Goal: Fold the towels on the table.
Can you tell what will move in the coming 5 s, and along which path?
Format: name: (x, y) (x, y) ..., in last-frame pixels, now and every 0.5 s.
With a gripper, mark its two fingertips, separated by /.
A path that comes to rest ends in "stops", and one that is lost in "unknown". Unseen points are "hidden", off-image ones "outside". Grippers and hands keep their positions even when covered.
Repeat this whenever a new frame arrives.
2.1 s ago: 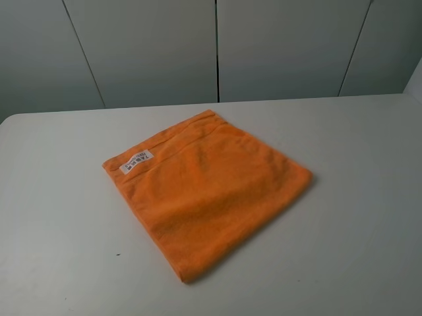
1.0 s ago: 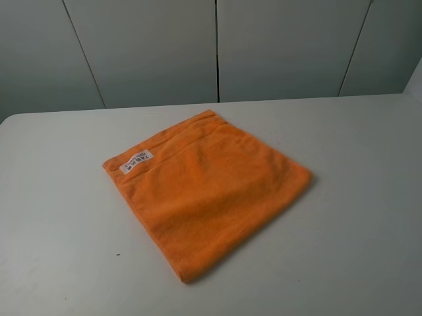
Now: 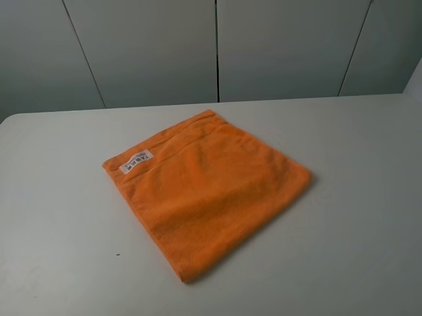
left gripper: outside outside outside outside (177, 269)/(147, 231) (180, 287)/(150, 246) (186, 300)/(155, 258) (187, 303)/(156, 260) (188, 303)/(157, 261) (189, 303)/(158, 262) (185, 301)/(159, 260)
right gripper: outside outside outside outside (330, 197)/(314, 151) (325, 201)/(308, 156) (323, 201)/(304, 158) (321, 203)/(303, 161) (320, 204)/(301, 163) stops

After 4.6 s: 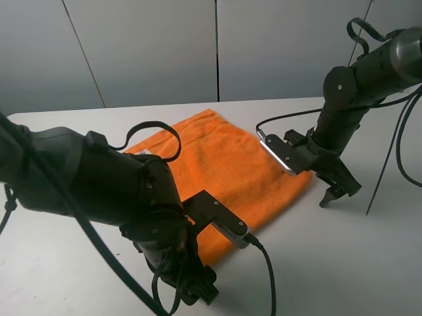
orange towel: (204, 190) (204, 190) (204, 190) (204, 190) (209, 192) (211, 190) (209, 184) (203, 175) (192, 165) (183, 157) (179, 151)
left gripper: (189, 303)/(158, 262) (184, 301)/(159, 259) (183, 298)/(162, 257) (190, 298)/(169, 256) (192, 297)/(176, 262) (189, 278)/(182, 263) (173, 257)/(170, 252) (147, 229)/(146, 223) (117, 194)/(117, 188) (99, 168)/(99, 162) (99, 147)/(98, 141)
right gripper: (320, 206)/(301, 166) (320, 206)/(301, 166) (320, 206)/(301, 166) (320, 206)/(301, 166) (317, 201)/(303, 170) (308, 190)/(302, 177) (301, 187)/(299, 181) (293, 187)/(292, 180) (277, 176)/(278, 169) (262, 148)/(264, 142) (254, 124)/(256, 118)

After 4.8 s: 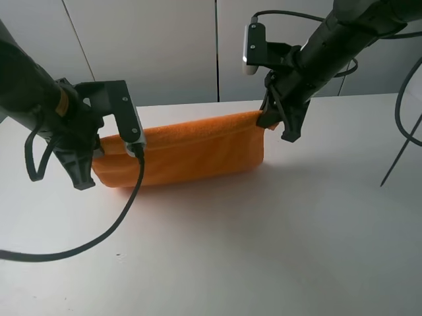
orange towel: (181, 153) (178, 149) (174, 145) (172, 146) (174, 148) (175, 150) (175, 150) (173, 151) (166, 150) stops
left gripper: (98, 154)/(98, 149) (99, 138)/(98, 133) (101, 123)/(99, 118) (103, 127)/(102, 122) (108, 131)/(107, 126) (113, 135)/(111, 130) (114, 136)/(113, 131) (113, 139)/(112, 135) (112, 144)/(97, 127) (117, 151)/(81, 138) (97, 155)/(57, 150)
right gripper: (258, 125)/(259, 119) (250, 123)/(252, 117) (243, 121)/(244, 116) (239, 123)/(241, 118) (239, 126)/(240, 121) (238, 129)/(239, 124) (238, 127)/(239, 122) (241, 131)/(240, 124) (236, 126)/(245, 113) (249, 129)/(254, 113) (235, 113)/(266, 106)

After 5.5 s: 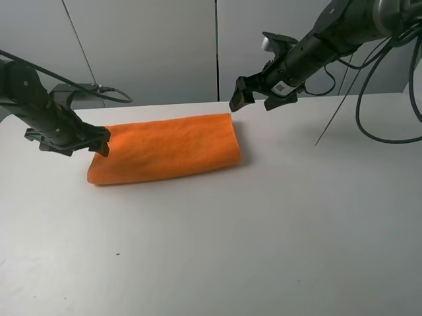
orange towel: (166, 149) (166, 151) (167, 152) (167, 153) (167, 154) (164, 155) (168, 157) (177, 161) (181, 164) (170, 164) (160, 165)
left gripper: (106, 157)/(69, 156) (108, 164)/(72, 162) (109, 172)/(75, 167) (111, 178)/(77, 172) (111, 179)/(77, 173) (111, 179)/(77, 173) (115, 181)/(81, 174) (122, 183)/(88, 174) (127, 185)/(93, 175) (126, 183)/(92, 173) (126, 181)/(92, 171)
right gripper: (233, 111)/(267, 110) (229, 120)/(263, 121) (225, 129)/(258, 133) (219, 136)/(252, 143) (205, 141)/(239, 149) (192, 150)/(225, 154) (212, 156)/(220, 154) (225, 158)/(232, 156) (230, 158)/(237, 156) (213, 152)/(220, 150) (196, 146)/(203, 144)

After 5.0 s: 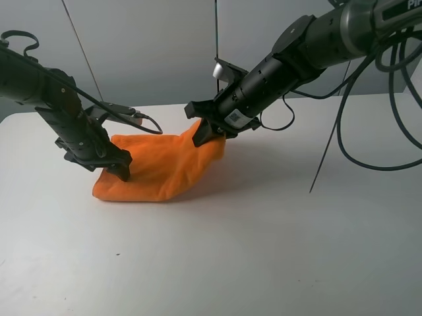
orange towel: (160, 165) (153, 165) (147, 166) (143, 165) (143, 165) (142, 165) (140, 164) (139, 164) (135, 167) (133, 165) (131, 165)
left gripper: (126, 181)/(92, 171) (126, 182)/(92, 172) (126, 181)/(92, 172) (123, 171)/(88, 163) (105, 164)/(69, 159) (104, 170)/(68, 167) (103, 177)/(68, 174) (102, 182)/(68, 180) stops
right gripper: (196, 146)/(203, 144) (183, 144)/(190, 142) (174, 145)/(181, 142) (172, 144)/(179, 141) (172, 143)/(179, 141) (168, 142)/(176, 139) (165, 140)/(172, 138) (161, 140)/(168, 138) (151, 152)/(158, 150) (132, 164)/(139, 162) (125, 163)/(132, 161)

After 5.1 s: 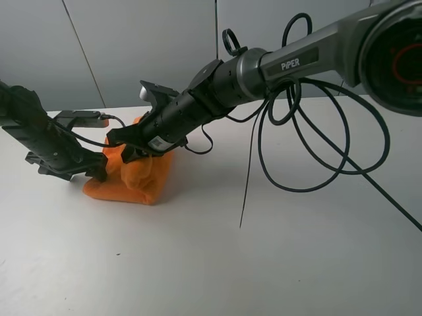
left gripper: (102, 182)/(69, 180) (103, 179)/(68, 179) (91, 136)/(52, 135) (76, 91)/(32, 91) (59, 49)/(11, 49) (44, 48)/(0, 47) outside outside outside outside outside
right gripper: (124, 163)/(131, 161) (123, 171)/(130, 168) (121, 174)/(130, 170) (104, 171)/(126, 167) (69, 163)/(118, 158) (180, 127)/(222, 121) (266, 134)/(317, 124) outside outside outside outside

